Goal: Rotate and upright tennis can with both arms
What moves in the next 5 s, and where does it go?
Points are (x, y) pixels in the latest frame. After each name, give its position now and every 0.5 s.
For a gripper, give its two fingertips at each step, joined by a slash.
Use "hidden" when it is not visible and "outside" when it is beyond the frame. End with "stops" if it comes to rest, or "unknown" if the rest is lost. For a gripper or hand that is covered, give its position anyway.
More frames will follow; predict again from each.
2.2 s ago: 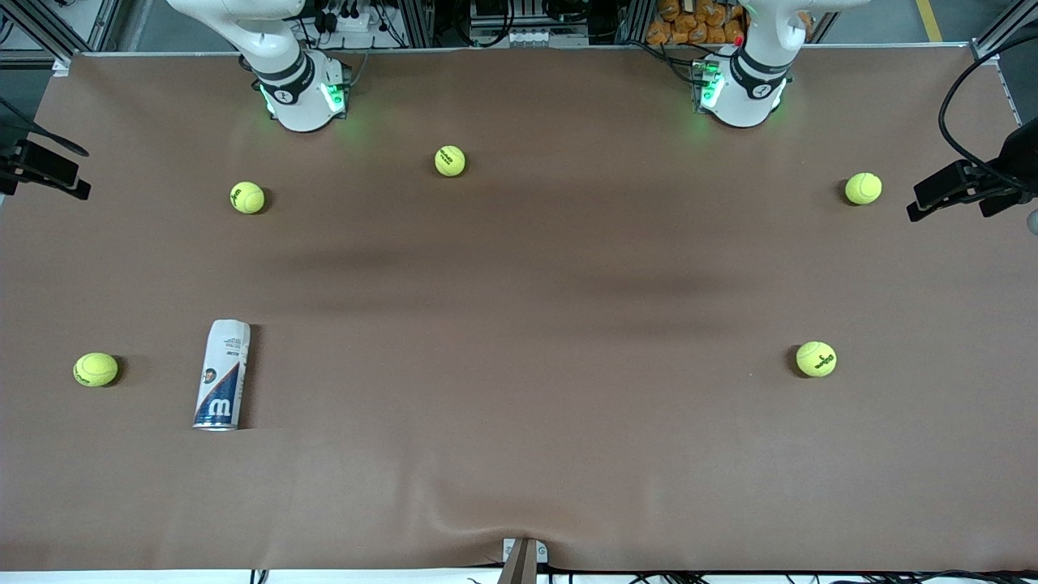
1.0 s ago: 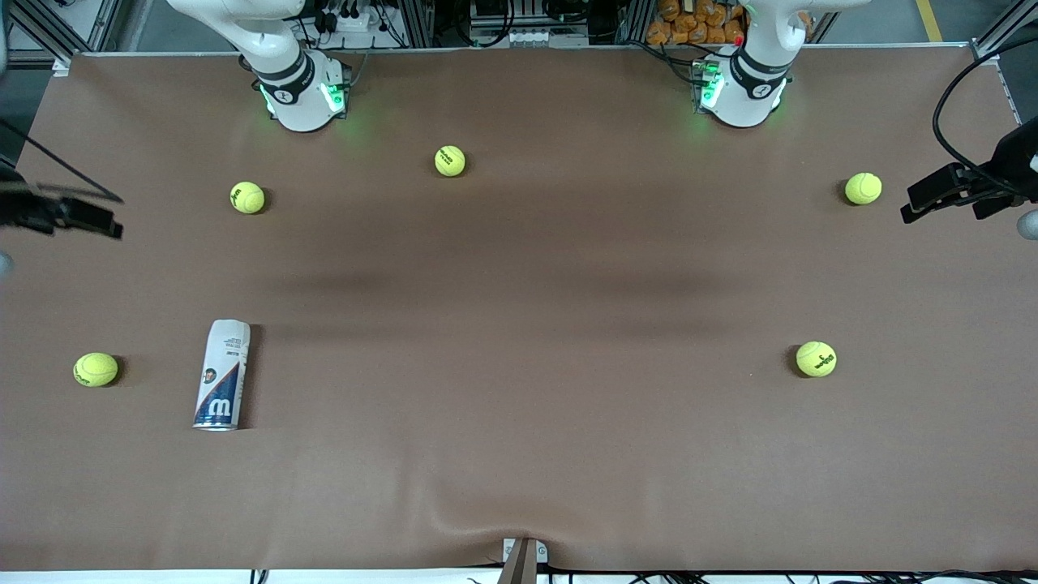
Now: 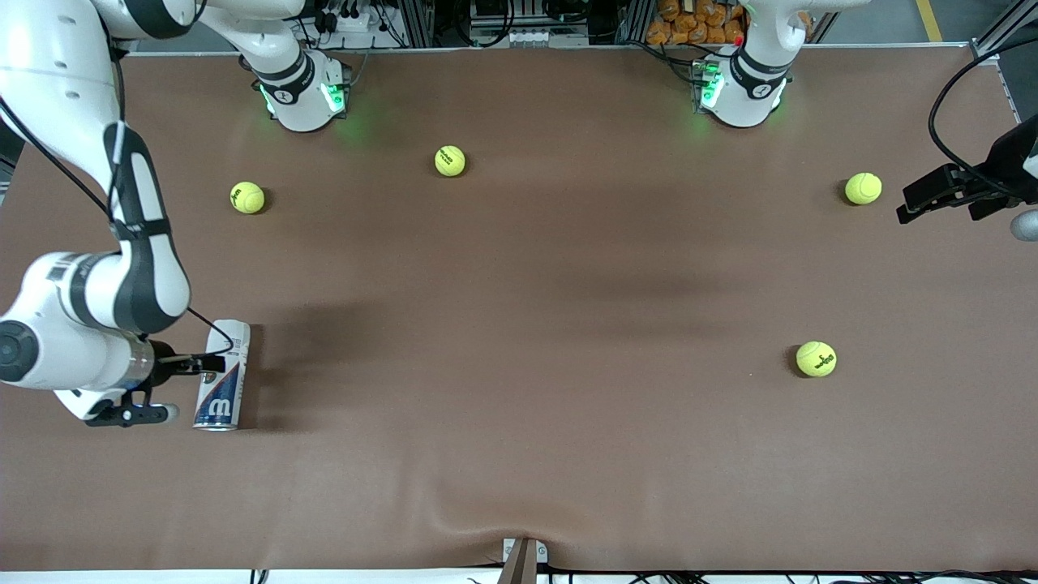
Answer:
white and blue tennis ball can: (222, 375) (222, 375) (224, 380) (226, 386) (281, 389) (426, 337) (508, 303) (524, 303) (526, 304) (527, 304) (528, 289)
robot's left gripper: (902, 219)/(968, 214) (903, 219)/(969, 214) (903, 219)/(969, 214) (902, 220)/(967, 216) (901, 220)/(967, 216) (901, 220)/(967, 216) (900, 221)/(965, 216) (897, 223)/(962, 219) (897, 223)/(962, 219) (894, 223)/(958, 220) (848, 234)/(900, 234)
robot's right gripper: (172, 369)/(219, 366) (197, 374)/(241, 371) (202, 371)/(244, 368) (205, 373)/(240, 370) (251, 396)/(284, 378) (429, 346)/(448, 314) (508, 313)/(513, 283) (522, 319)/(520, 289) (518, 323)/(521, 288) (518, 304)/(524, 265) (451, 296)/(475, 251)

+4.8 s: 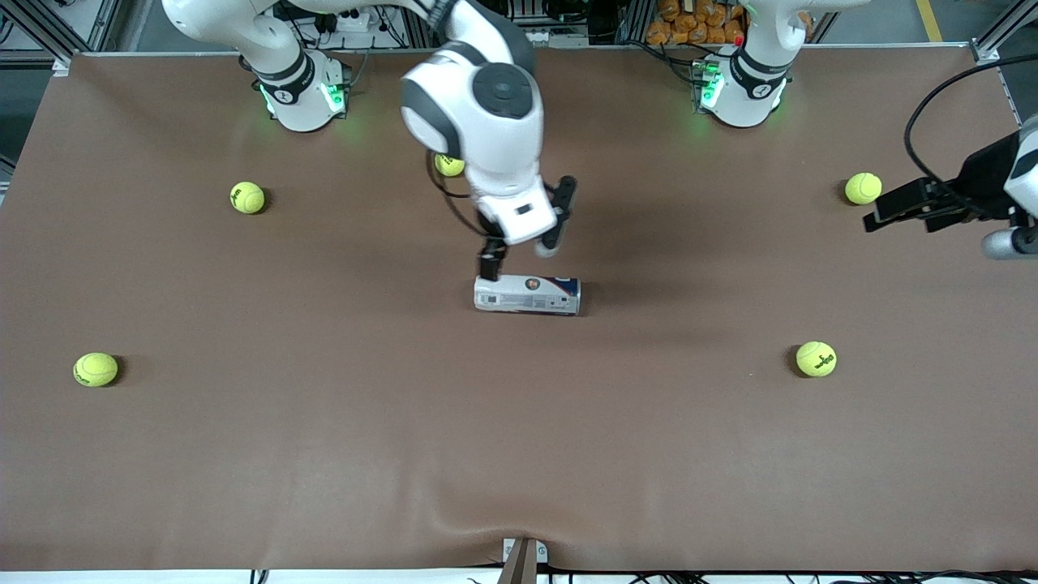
white and blue tennis ball can: (527, 295) (528, 278) (529, 270) (529, 274) (529, 279) (527, 285) (527, 283) (527, 286) (527, 284) (527, 285) (516, 286)
robot's left gripper: (868, 227)/(925, 226) (803, 243)/(848, 247) (751, 251)/(783, 261) (713, 254)/(731, 270) (666, 272)/(670, 289) (625, 269)/(627, 285) (606, 274)/(609, 288) (583, 271)/(587, 283) (571, 282)/(574, 289) (563, 284)/(564, 285) (554, 285)/(554, 286)
robot's right gripper: (495, 277)/(511, 233) (308, 350)/(353, 308) (143, 329)/(207, 297) (48, 243)/(121, 234) (20, 193)/(88, 194) (27, 183)/(92, 189) (14, 173)/(82, 177) (18, 174)/(85, 177) (28, 176)/(96, 177) stops

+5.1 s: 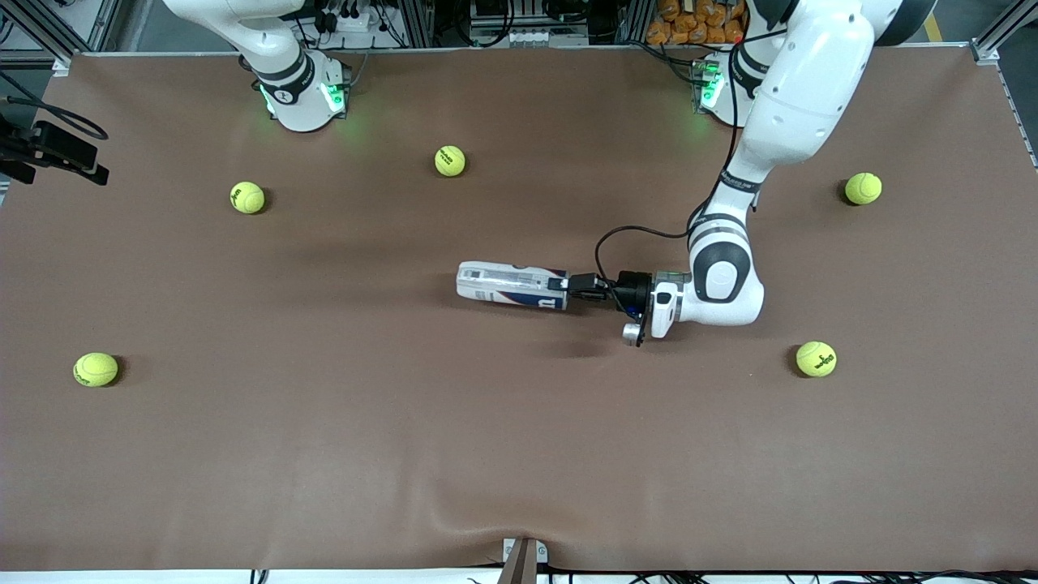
white and blue tennis ball can: (513, 286) (515, 285) (534, 284) (536, 269) (532, 254) (531, 246) (530, 240) (534, 238) stops
robot's left gripper: (547, 285)/(548, 285) (544, 285)/(544, 285) (554, 286)/(556, 286) (538, 263)/(540, 263) (521, 239)/(523, 239) (518, 235)/(520, 234) (514, 238)/(516, 237) (509, 240)/(517, 237) (502, 244)/(519, 237) (482, 242)/(527, 226) (494, 251)/(541, 233)

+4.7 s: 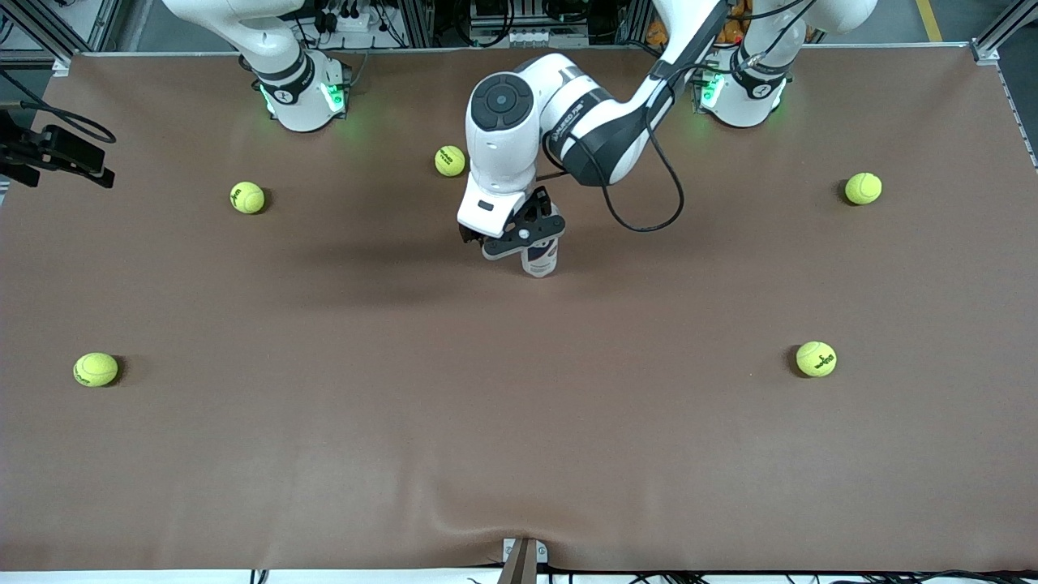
robot's left gripper: (482, 242)/(528, 225) (514, 265)/(562, 247) (583, 305)/(634, 286) (679, 333)/(731, 317) (753, 308)/(811, 292) (847, 253)/(917, 240) (938, 216)/(1016, 207) (950, 224)/(1024, 218) (932, 214)/(1002, 209) (925, 212)/(994, 206) (924, 212)/(993, 206)

